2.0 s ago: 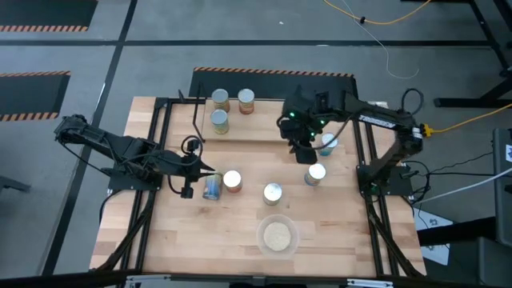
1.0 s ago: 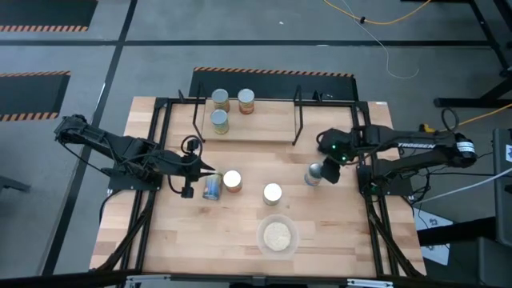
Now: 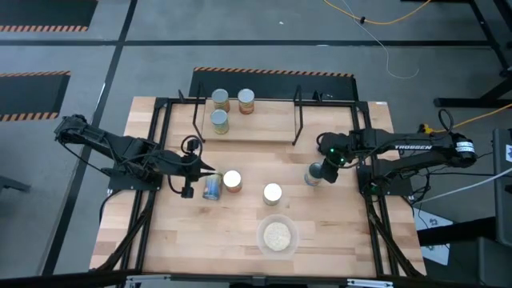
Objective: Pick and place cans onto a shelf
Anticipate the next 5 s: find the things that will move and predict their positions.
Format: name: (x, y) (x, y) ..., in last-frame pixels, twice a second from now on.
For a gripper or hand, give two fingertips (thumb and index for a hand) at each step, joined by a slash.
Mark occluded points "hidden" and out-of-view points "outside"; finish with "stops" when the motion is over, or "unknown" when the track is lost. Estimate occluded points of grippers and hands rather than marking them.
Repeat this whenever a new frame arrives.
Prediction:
blue-labelled can: (315, 174) (315, 174) (311, 173) (305, 170) (292, 158) (270, 132) (252, 113) (250, 118) (248, 117) (246, 120) (245, 123)
robot's left gripper: (215, 171)/(215, 174) (215, 171)/(215, 173) (220, 170)/(219, 172) (226, 172)/(226, 175) (224, 168)/(224, 171) stops
robot's right gripper: (322, 166)/(324, 161) (321, 168)/(324, 162) (319, 164)/(320, 164) (316, 162)/(316, 162) (305, 147)/(305, 147) (284, 111)/(284, 111) (261, 102)/(261, 102) (259, 108)/(259, 108) (256, 106)/(256, 106) (253, 110)/(253, 110) (253, 110)/(253, 110)

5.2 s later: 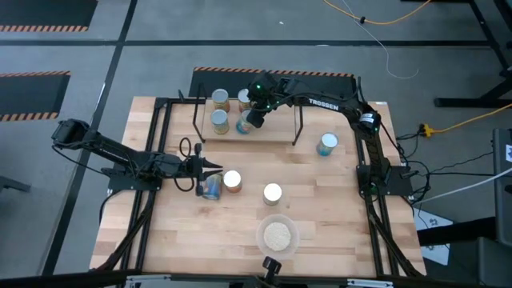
robot's left gripper: (223, 168)/(223, 170) (223, 168)/(223, 170) (223, 168)/(223, 170) (223, 168)/(223, 170) (223, 168)/(223, 170) (223, 168)/(223, 170) (223, 168)/(223, 171) (224, 167)/(224, 170) (230, 162)/(230, 170) (247, 168)/(247, 175) (250, 175)/(253, 180)
robot's right gripper: (253, 110)/(253, 110) (253, 110)/(253, 110) (251, 110)/(252, 108) (251, 110)/(253, 108) (258, 109)/(259, 107) (276, 112)/(277, 109) (296, 134)/(297, 131) (312, 152)/(313, 149) (320, 156)/(321, 154) stops

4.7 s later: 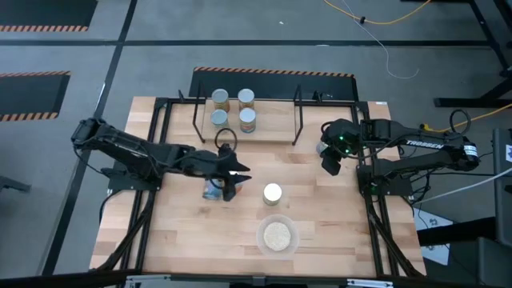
orange-labelled can: (233, 182) hidden hidden hidden hidden hidden hidden hidden (258, 179) (267, 167) (273, 140)
robot's left gripper: (251, 170)/(252, 177) (247, 176)/(250, 180) (241, 179)/(246, 182) (241, 179)/(245, 183) (241, 180)/(245, 183) (238, 180)/(242, 183) (238, 182)/(239, 182) (239, 182)/(239, 182) (251, 182)/(251, 182) (266, 170)/(266, 170) (271, 144)/(271, 144)

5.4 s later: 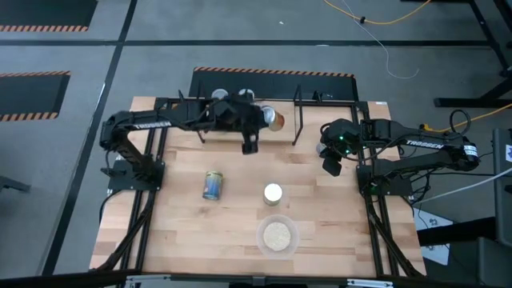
orange-labelled can: (273, 118) (274, 107) (272, 108) (271, 110) (269, 112) (267, 112) (266, 114) (265, 114) (264, 114) hidden hidden
robot's left gripper: (268, 124)/(268, 124) (270, 110)/(270, 110) (270, 111)/(270, 111) (269, 110)/(269, 110) (269, 112)/(269, 112) (266, 112)/(266, 112) (266, 113)/(266, 113) (266, 111)/(266, 114) (270, 114)/(270, 117) (273, 125)/(273, 127) (268, 125)/(268, 126)

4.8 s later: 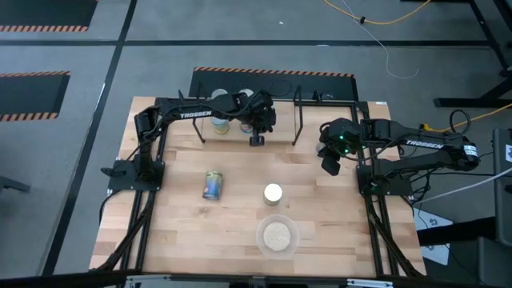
hand on the left: outside outside (241, 286)/(238, 281) (240, 286)/(238, 278) outside outside (250, 286)/(251, 277) (248, 286)/(249, 276) (246, 286)/(247, 275) (244, 286)/(245, 274) (250, 286)/(249, 280)
robot's left gripper: (270, 128)/(270, 129) (266, 119)/(266, 120) (265, 116)/(265, 116) (266, 110)/(266, 110) (272, 112)/(272, 112) (279, 106)/(279, 107) (279, 108)/(279, 108) (275, 103)/(275, 103) (278, 107)/(278, 107) (274, 103)/(274, 103) (277, 107)/(277, 107)

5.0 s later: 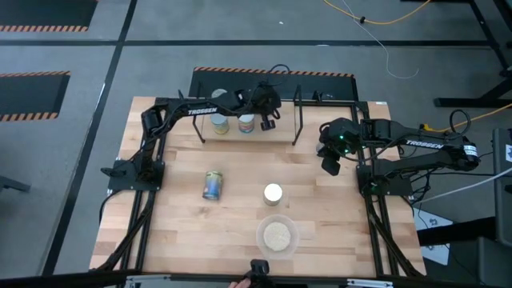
robot's left gripper: (277, 107)/(277, 107) (280, 123)/(280, 123) (243, 148)/(243, 148) (231, 170)/(230, 170) stops
robot's right gripper: (318, 156)/(318, 153) (318, 156)/(318, 153) (317, 155)/(318, 153) (317, 155)/(318, 152) (314, 154)/(315, 151) (313, 143)/(319, 135) (321, 138)/(329, 134) (319, 140)/(327, 136) (318, 143)/(325, 138) (321, 147)/(326, 144) (326, 147)/(327, 146)

